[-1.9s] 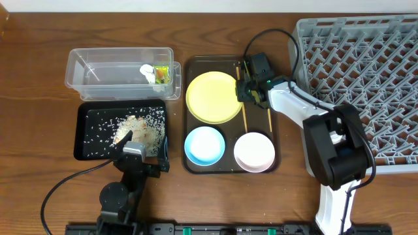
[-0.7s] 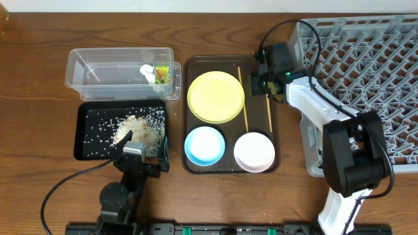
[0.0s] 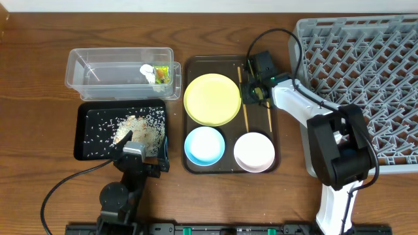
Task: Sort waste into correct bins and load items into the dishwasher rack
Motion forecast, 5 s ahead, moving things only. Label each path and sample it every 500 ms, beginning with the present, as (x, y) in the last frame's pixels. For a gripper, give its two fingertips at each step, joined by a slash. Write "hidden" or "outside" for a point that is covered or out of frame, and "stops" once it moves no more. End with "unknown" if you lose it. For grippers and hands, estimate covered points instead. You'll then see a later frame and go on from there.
wooden chopstick: (243, 99) (253, 98) (253, 86) (309, 65) (314, 80) (312, 86) stops
wooden chopstick: (268, 99) (268, 99) (268, 99) (268, 99) (268, 99) (268, 99) (268, 99) (265, 99) (264, 84) (308, 61) (312, 75)
robot's right gripper: (244, 94)/(254, 92) (254, 97)/(258, 96) (251, 86)/(251, 86) (315, 56)/(315, 56) (316, 57)/(331, 56) (272, 74)/(284, 73) (263, 93)/(271, 92) (266, 99)/(267, 99) (266, 84)/(266, 84) (322, 51)/(322, 51) (302, 66)/(316, 65)

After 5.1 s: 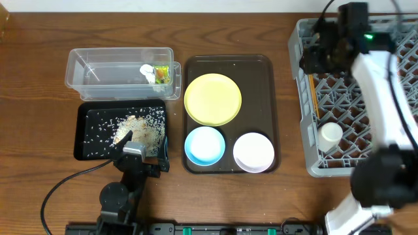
robot's right gripper: (301, 63)/(317, 62) (285, 89)/(323, 69) (312, 147)/(355, 122) (305, 117)/(350, 98) (290, 156)/(326, 141) (283, 148)/(316, 135) (282, 144)/(316, 131) stops

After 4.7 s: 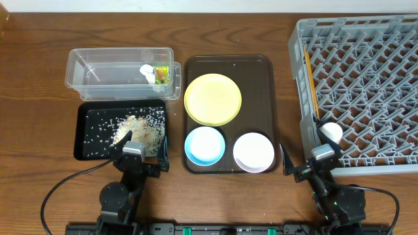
pink bowl: (254, 152) (254, 152) (254, 152) (254, 152) (254, 152) (255, 152) (289, 121) (331, 85) (353, 82) (344, 93) (327, 101)
robot's right gripper: (282, 144)/(316, 131) (282, 143)/(316, 130) (282, 143)/(316, 127) (282, 131)/(316, 119) (269, 141)/(285, 140) (271, 150)/(279, 149) (284, 140)/(284, 140) (358, 95)/(358, 95) (377, 94)/(377, 94) (346, 91)/(347, 91) (306, 99)/(326, 97)

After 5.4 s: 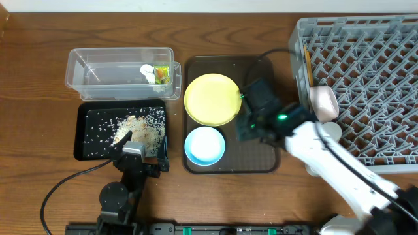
light blue bowl: (204, 146) (208, 148) (213, 151) (218, 149) (257, 130) (360, 83) (385, 81) (358, 89) (348, 96) (345, 98) (344, 99)
robot's right gripper: (238, 125)/(255, 122) (223, 153)/(229, 151) (223, 140)/(239, 137) (233, 150)/(235, 150) (275, 119)/(275, 119) (388, 86)/(388, 86) (398, 96)/(398, 96) (364, 91)/(366, 91) (341, 88)/(358, 89) (240, 110)/(258, 108) (236, 114)/(239, 114)

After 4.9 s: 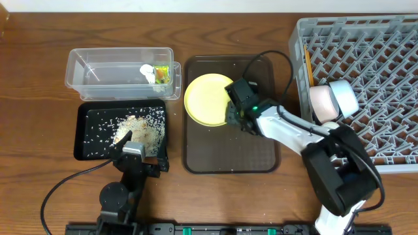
yellow plate: (212, 100) (234, 107) (348, 47) (404, 73) (391, 83) (374, 88) (377, 89) (380, 90) stops
robot's right gripper: (232, 113)/(242, 115) (266, 108)/(266, 108) (382, 67)/(382, 67) outside (401, 79)/(403, 79) (352, 63)/(375, 57) (268, 72)/(298, 58) (220, 145)/(247, 122) (230, 161)/(255, 130) (275, 137)/(309, 111) (280, 162)/(313, 140)

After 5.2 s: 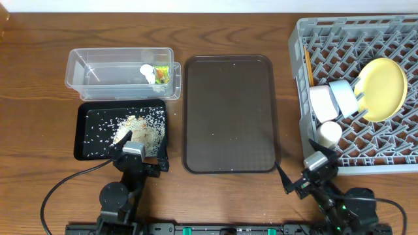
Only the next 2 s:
robot's right gripper: (276, 161)/(307, 140) (271, 152)/(303, 132) stops

